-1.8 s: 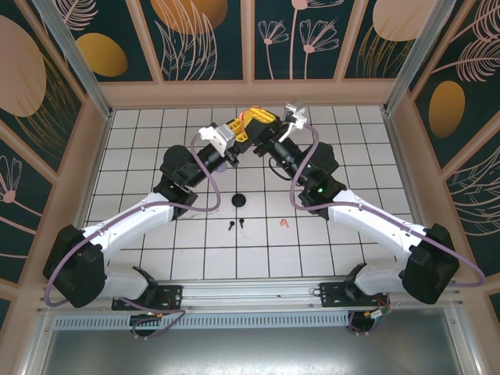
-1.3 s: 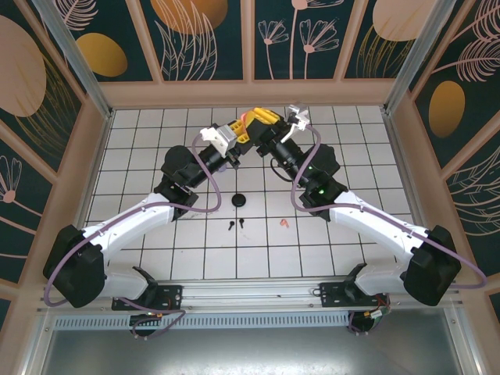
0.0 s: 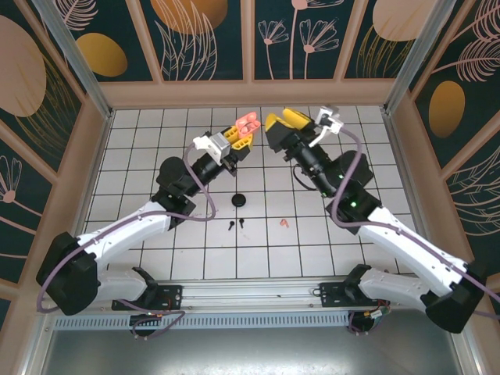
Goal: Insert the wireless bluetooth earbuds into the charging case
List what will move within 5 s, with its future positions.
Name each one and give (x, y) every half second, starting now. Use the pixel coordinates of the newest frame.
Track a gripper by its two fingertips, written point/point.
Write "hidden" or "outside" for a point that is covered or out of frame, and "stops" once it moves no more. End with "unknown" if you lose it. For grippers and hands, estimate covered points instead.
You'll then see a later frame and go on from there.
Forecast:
pink charging case: (248, 125) (238, 134) (229, 141) stops
pink earbud: (245, 130) (235, 139) (226, 147) stops
robot's left gripper: (247, 129)/(251, 134) (232, 137)/(236, 141) (229, 145)/(233, 149) (228, 148)/(232, 153) stops
robot's right gripper: (270, 115)/(285, 111) (286, 148)/(301, 153) (285, 198)/(303, 202) (280, 212)/(296, 216) (275, 216)/(290, 220) (272, 220)/(287, 223) (273, 216)/(289, 219) (276, 219)/(290, 217) (278, 220)/(290, 218) stops

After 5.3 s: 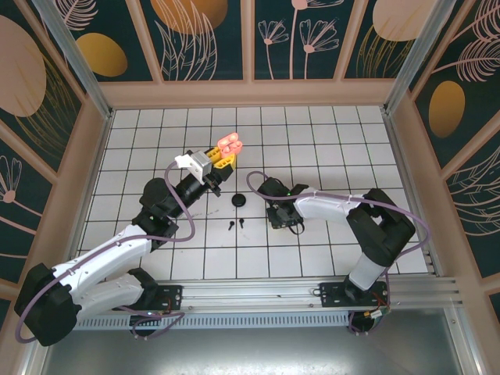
pink charging case: (230, 145) (230, 145) (230, 145) (232, 142) (239, 140) (248, 138) (250, 135) (249, 133) stops
pink earbud: (227, 150) (227, 150) (227, 150) (229, 147) (236, 145) (246, 143) (248, 140) (247, 139) stops
robot's left gripper: (229, 150)/(233, 154) (229, 150)/(233, 154) (230, 150)/(234, 154) (231, 147)/(235, 151) (240, 148)/(244, 152) (248, 142)/(252, 147) (250, 138)/(253, 143) stops
robot's right gripper: (279, 221)/(286, 219) (280, 221)/(286, 219) (278, 210)/(283, 209) (276, 160)/(282, 160) (276, 115)/(283, 115) (263, 115)/(269, 113) (261, 119)/(267, 117) (259, 121)/(265, 118) (257, 122)/(262, 120) (255, 124)/(260, 121) (254, 130)/(260, 127)

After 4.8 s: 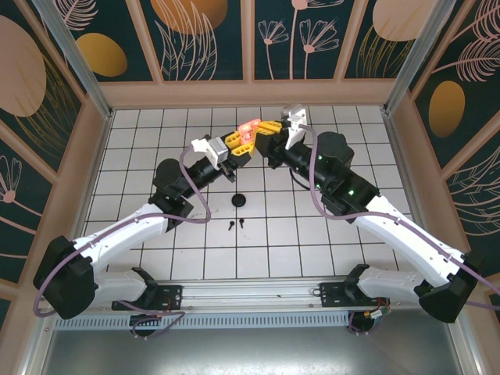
pink charging case: (250, 130) (251, 129) (252, 130) (253, 129) (254, 128) (255, 131) (260, 147) (262, 153) (265, 157) (266, 160) (274, 163)
pink earbud: hidden hidden (257, 130) (259, 130) (260, 130) (261, 133) (266, 149) (267, 155) hidden hidden hidden
pink earbud: (247, 136) (247, 134) (248, 135) (250, 134) (250, 134) (251, 136) (257, 150) (259, 156) hidden hidden hidden
robot's left gripper: (250, 136)/(254, 141) (251, 134)/(255, 139) (252, 135)/(256, 140) (253, 134)/(256, 139) (253, 133)/(256, 138) (254, 134)/(257, 139) (259, 152)/(262, 157) (260, 157)/(263, 162) (264, 162)/(266, 166) (264, 159)/(266, 163) (271, 168)/(274, 169)
robot's right gripper: (254, 129)/(260, 126) (254, 128)/(260, 124) (254, 129)/(267, 123) (256, 136)/(275, 126) (262, 140)/(282, 129) (290, 127)/(301, 124) (275, 112)/(275, 112) (262, 126)/(262, 126) (265, 150)/(265, 150) (304, 155)/(309, 157) (299, 179)/(312, 185)

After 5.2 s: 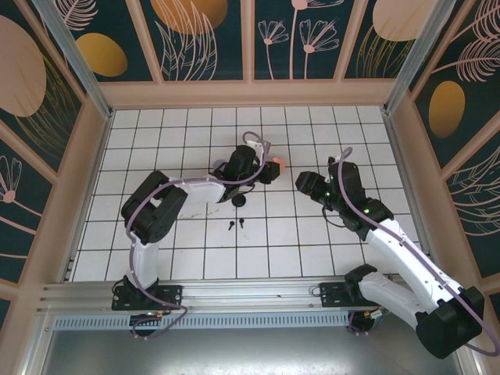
robot's left gripper: (276, 166)/(279, 167) (276, 170)/(284, 169) (264, 167)/(281, 167) (245, 129)/(272, 131) (215, 129)/(244, 127) (189, 140)/(214, 132) (177, 146)/(201, 134) (171, 147)/(194, 135) (166, 148)/(189, 135) stops
robot's right gripper: (300, 178)/(313, 185) (304, 177)/(317, 183) (303, 173)/(320, 180) (300, 173)/(325, 182) (279, 187)/(305, 196) (258, 192)/(280, 202) (238, 186)/(259, 195) (228, 184)/(249, 192) (228, 191)/(250, 198) (228, 196)/(247, 201) (234, 199)/(245, 201)

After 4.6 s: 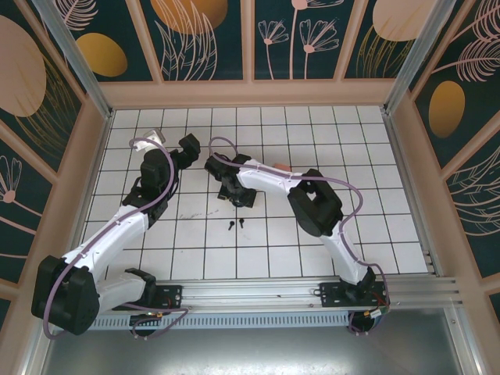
robot's left gripper: (166, 148)/(189, 136) (167, 149)/(189, 137) (170, 148)/(193, 138) (171, 149)/(194, 138) (171, 149)/(194, 138) (173, 147)/(196, 138) (191, 150)/(212, 151) (218, 160)/(230, 167) (237, 158)/(246, 164) (242, 152)/(248, 157) (244, 151)/(246, 153)
robot's right gripper: (230, 197)/(247, 202) (236, 200)/(247, 201) (245, 208)/(258, 206) (241, 208)/(257, 206) (241, 208)/(257, 206) (245, 207)/(257, 206) (266, 158)/(277, 164) (258, 137)/(266, 147) (248, 142)/(255, 152) (243, 145)/(251, 155) (242, 144)/(250, 154)

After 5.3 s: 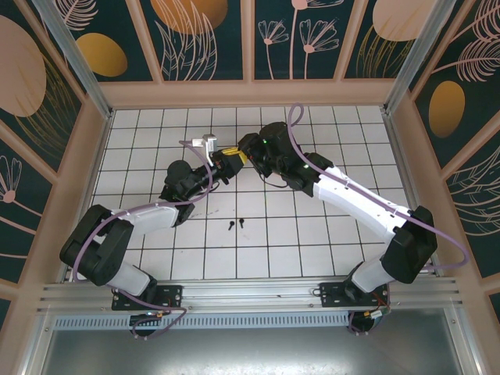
round black charging case: (245, 149) (245, 148) (248, 156) (251, 163) (252, 164) (251, 163) (249, 161) (250, 160) (251, 161) (251, 161) (253, 164)
robot's left gripper: (244, 151)/(246, 152) (244, 148)/(246, 150) (244, 156)/(246, 158) (250, 163)/(251, 165) (250, 164)/(251, 166) (249, 164)/(250, 166) (247, 161)/(248, 164) (248, 162)/(249, 165) (250, 162)/(250, 164) (250, 161)/(250, 164) (252, 165)/(252, 168)
robot's right gripper: (242, 144)/(250, 154) (244, 131)/(255, 150) (282, 146)/(297, 158) (267, 164)/(283, 164) (256, 166)/(271, 165) (270, 155)/(284, 158) (266, 162)/(280, 165) (263, 162)/(273, 163) (260, 165)/(269, 164) (258, 163)/(266, 162) (263, 159)/(268, 158)

